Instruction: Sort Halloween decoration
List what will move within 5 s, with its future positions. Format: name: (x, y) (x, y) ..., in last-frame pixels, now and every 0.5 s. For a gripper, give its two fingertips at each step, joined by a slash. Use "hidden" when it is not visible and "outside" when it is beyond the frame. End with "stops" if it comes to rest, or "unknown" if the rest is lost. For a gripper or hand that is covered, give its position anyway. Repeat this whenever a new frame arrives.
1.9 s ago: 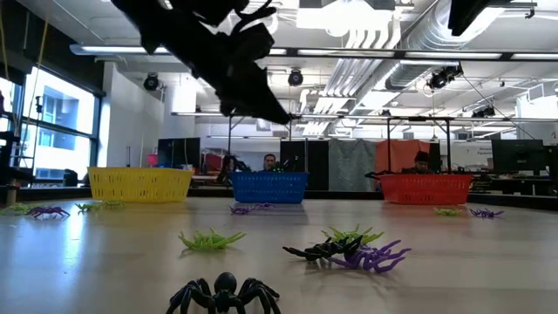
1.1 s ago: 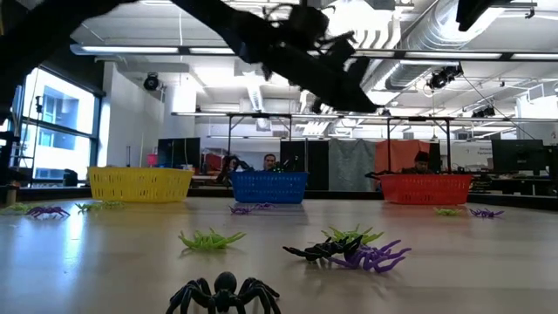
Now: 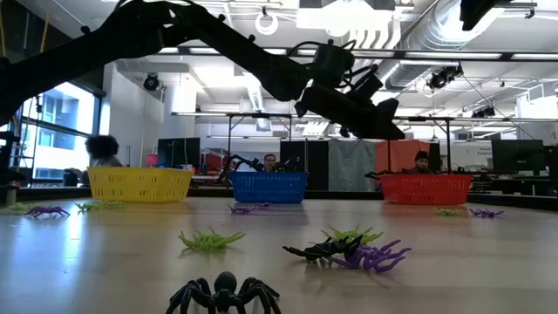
robot's left gripper: (399, 134)/(403, 133) (397, 138)/(404, 137) (340, 158)/(340, 158) (268, 170)/(267, 172) (263, 187)/(264, 189) (268, 187)/(269, 188) (266, 214)/(267, 216) (261, 214)/(261, 214) (262, 198)/(262, 198) (263, 183)/(263, 183) (251, 191)/(251, 191)
robot's right gripper: (465, 23)/(468, 31) (465, 23)/(468, 31) (483, 63)/(485, 66) (498, 102)/(496, 104) (496, 100)/(496, 103) (495, 100)/(495, 103) (492, 99)/(493, 102) stops

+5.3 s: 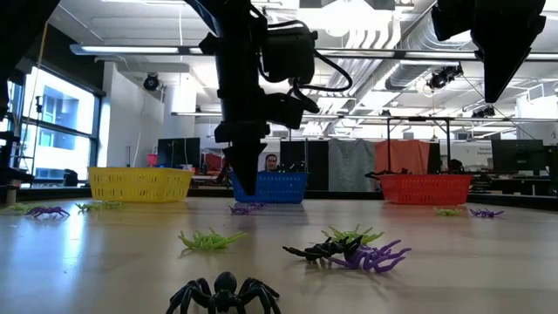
purple toy spider: (255, 206) (256, 206) (257, 206) (257, 207) (258, 204) (259, 187) (270, 156) hidden hidden hidden hidden
robot's left gripper: (254, 190)/(253, 193) (260, 209)/(258, 216) (256, 220)/(257, 223) (257, 221)/(257, 221) (262, 205)/(262, 205) (261, 190)/(261, 190) (281, 148)/(281, 148) (262, 155)/(262, 155) (267, 155)/(267, 155) (268, 154)/(271, 154) (258, 145)/(258, 142)

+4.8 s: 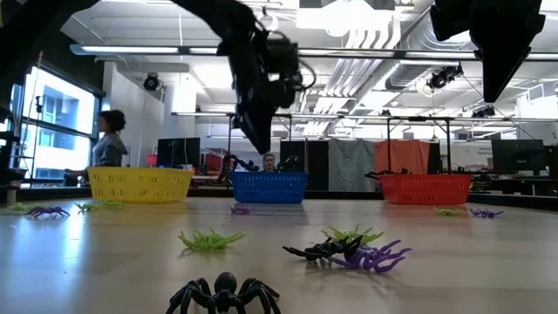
purple toy spider: (241, 210) (241, 210) (241, 210) (240, 210) (241, 210) (242, 205) (242, 195) (248, 138) (258, 160) hidden hidden
robot's left gripper: (264, 151)/(267, 148) (258, 157)/(256, 159) (238, 199)/(237, 202) (243, 200)/(242, 203) (237, 222)/(236, 225) (234, 228)/(234, 228) (244, 191)/(244, 191) (253, 136)/(253, 136) (261, 158)/(261, 158) (261, 159)/(264, 160) (230, 119)/(233, 118)
robot's right gripper: (489, 98)/(490, 102) (488, 98)/(489, 102) (483, 99)/(485, 102) (483, 99)/(485, 102) (483, 99)/(484, 102) (483, 99)/(484, 102) (481, 98)/(483, 101) (478, 97)/(480, 101) stops

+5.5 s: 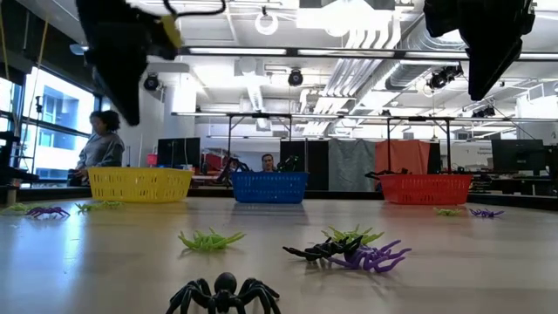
green toy spider: (110, 205) (110, 205) (110, 205) (110, 205) (116, 200) (135, 172) (136, 133) hidden hidden hidden hidden
robot's left gripper: (137, 125)/(138, 124) (116, 174)/(117, 175) (118, 188)/(119, 192) (115, 206)/(118, 209) (117, 208)/(117, 208) (148, 167)/(148, 167) (139, 137)/(139, 137) (143, 169)/(144, 170) (145, 167)/(148, 171) (206, 126)/(209, 125) (234, 140)/(233, 136)

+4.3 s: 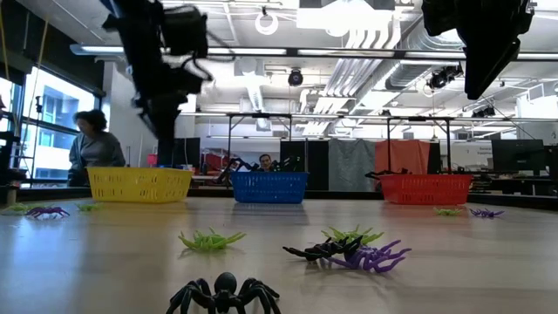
green toy spider: (211, 241) (211, 241) (211, 241) (211, 241) (207, 239) (219, 235) (231, 231) (235, 234) (227, 228) (213, 170) (195, 131)
robot's left gripper: (172, 144)/(175, 146) (230, 120)/(232, 117) (239, 163)/(233, 159) (226, 173)/(220, 162) (202, 229)/(187, 225) (216, 248)/(205, 248) (223, 245)/(216, 242) (225, 244)/(223, 244) (215, 235)/(215, 235) (219, 158)/(219, 158) (192, 127)/(192, 127)
robot's right gripper: (470, 94)/(472, 99) (470, 94)/(472, 99) (467, 93)/(470, 98) (465, 92)/(468, 98) (463, 92)/(466, 97) (461, 91)/(464, 97) (460, 90)/(463, 96) (460, 90)/(463, 96) (460, 90)/(463, 96) (457, 89)/(461, 95) (454, 87)/(458, 94)

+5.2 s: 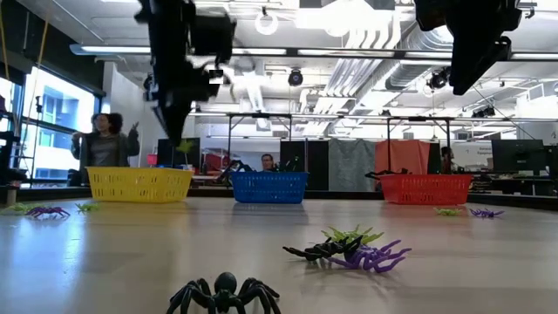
dark toy spider: hidden hidden hidden hidden hidden hidden hidden hidden hidden (120, 122) (225, 132)
robot's left gripper: (176, 145)/(176, 145) (149, 164)/(149, 164) (161, 153)/(164, 155) (247, 98)/(248, 90) (129, 140)/(125, 134) outside outside outside outside (157, 120)/(157, 120) (260, 139)/(260, 139)

